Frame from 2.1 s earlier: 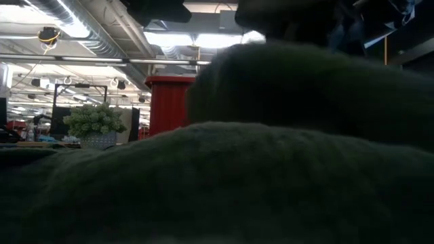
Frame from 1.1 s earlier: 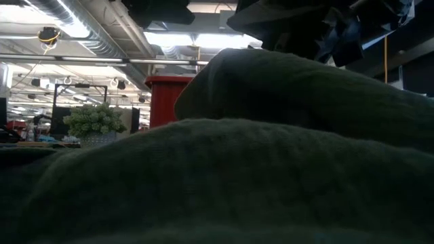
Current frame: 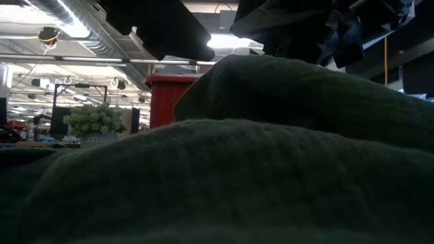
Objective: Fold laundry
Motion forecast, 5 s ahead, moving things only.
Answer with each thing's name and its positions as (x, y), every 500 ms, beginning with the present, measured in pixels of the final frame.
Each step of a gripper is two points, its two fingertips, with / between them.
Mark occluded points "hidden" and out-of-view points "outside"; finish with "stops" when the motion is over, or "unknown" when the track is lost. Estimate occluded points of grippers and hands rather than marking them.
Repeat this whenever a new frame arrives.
green shirt: (252, 167) (252, 167) (252, 167) (252, 167) (254, 167) (249, 173) (243, 179) (235, 181) (237, 177) (249, 171) (243, 173)
left gripper: (212, 57)/(160, 60) (212, 65)/(166, 69) (218, 75)/(175, 85) (220, 77)/(182, 88) (220, 75)/(212, 80) (179, 106)/(178, 108) (138, 138)/(144, 135) (96, 150)/(107, 147) (91, 147)/(105, 144) (112, 142)/(128, 138) (182, 73)/(154, 78)
right gripper: (283, 77)/(297, 77) (283, 77)/(297, 77) (283, 77)/(297, 77) (283, 78)/(297, 78) (285, 83)/(298, 83) (305, 100)/(318, 100) (324, 118)/(338, 118) (328, 123)/(342, 125) (316, 114)/(330, 117) (301, 101)/(315, 104) (290, 98)/(304, 102)

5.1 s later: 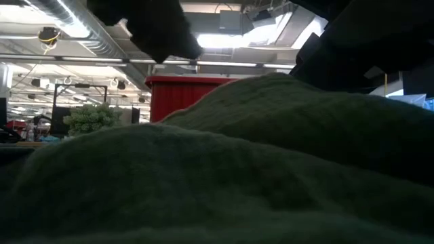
green shirt: (241, 174) (241, 174) (241, 174) (243, 168) (235, 137) (231, 128) (234, 135) (234, 142) (226, 165) (219, 188) (216, 192)
left gripper: (199, 56)/(159, 63) (222, 85)/(168, 94) (212, 99)/(181, 113) (226, 99)/(212, 105) outside outside outside (153, 30)/(144, 37) (144, 28)/(117, 22) (136, 26)/(90, 8) (128, 41)/(104, 25)
right gripper: (288, 98)/(302, 102) (288, 98)/(301, 102) (286, 99)/(300, 102) (288, 88)/(302, 93) outside outside outside (285, 95)/(295, 95) (286, 124)/(295, 124) (287, 154)/(296, 154) (293, 155)/(301, 156)

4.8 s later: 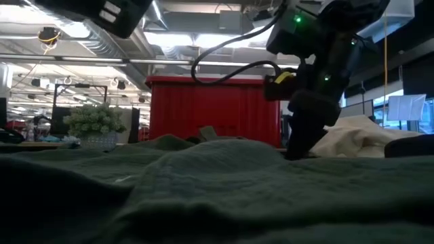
left gripper: (126, 37)/(81, 19) (131, 47)/(138, 35) (134, 58)/(142, 49) (124, 81)/(131, 73) (132, 88)/(140, 81) (138, 83)/(145, 76) (139, 83)/(147, 76) (144, 54)/(151, 47) (100, 37)/(106, 32) (71, 131)/(77, 128) (71, 144)/(81, 142)
right gripper: (288, 160)/(296, 160) (300, 148)/(309, 150) (297, 146)/(303, 148) (284, 138)/(290, 141) (251, 140)/(260, 142) (243, 150)/(256, 152) (238, 134)/(245, 138) (243, 80)/(250, 88) (258, 54)/(262, 60) (257, 46)/(260, 52) (258, 47)/(261, 53)

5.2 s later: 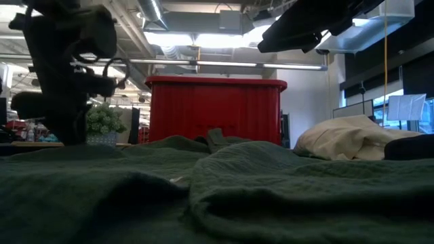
green shirt: (217, 193) (214, 192) (211, 190) stops
left gripper: (72, 149)/(83, 148) (90, 137)/(99, 136) (108, 126)/(116, 123) (126, 114)/(133, 111) (136, 114)/(145, 110) (145, 114)/(157, 109) (124, 125)/(135, 125) (120, 140)/(134, 143) (121, 147)/(134, 147) (138, 133)/(145, 131) (169, 103)/(175, 100)
right gripper: (258, 47)/(262, 53) (258, 47)/(262, 53) (257, 46)/(261, 52) (257, 46)/(261, 52) (253, 51)/(256, 59) (249, 55)/(251, 65) (250, 58)/(251, 68) stops

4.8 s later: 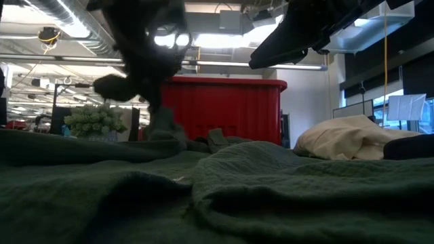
left gripper: (153, 113)/(159, 109) (187, 94)/(193, 90) (196, 95)/(202, 91) (197, 98)/(204, 92) (198, 101)/(206, 94) (178, 111)/(186, 106) (108, 108)/(123, 112) (75, 50)/(81, 47) outside outside outside
right gripper: (250, 58)/(252, 68) (250, 58)/(251, 68) (249, 58)/(251, 68) (249, 58)/(251, 68) (249, 58)/(251, 68) (249, 58)/(251, 68) (244, 64)/(248, 73) (241, 59)/(244, 68) (240, 57)/(242, 66) stops

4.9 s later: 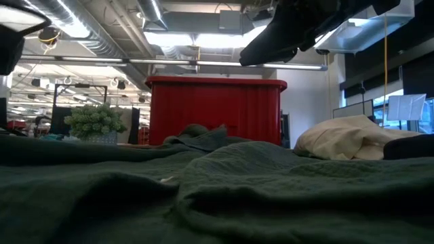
green shirt: (210, 190) (210, 190) (201, 186) (194, 181) (184, 173) (180, 169) (188, 176) (197, 182) (206, 187) (210, 189) (210, 189)
left gripper: outside outside outside outside (5, 53)/(23, 50) (17, 37)/(38, 33) (53, 62)/(84, 55) (88, 88)/(131, 77) (103, 108)/(128, 103) (114, 115)/(123, 112) (105, 138)/(114, 134)
right gripper: (240, 56)/(242, 66) (240, 56)/(242, 65) (240, 56)/(242, 65) (239, 53)/(241, 63) (237, 51)/(240, 60) (235, 47)/(238, 56) (233, 43)/(236, 54) (232, 39)/(235, 51) (232, 38)/(234, 51) (227, 51)/(230, 62) (206, 85)/(210, 94)

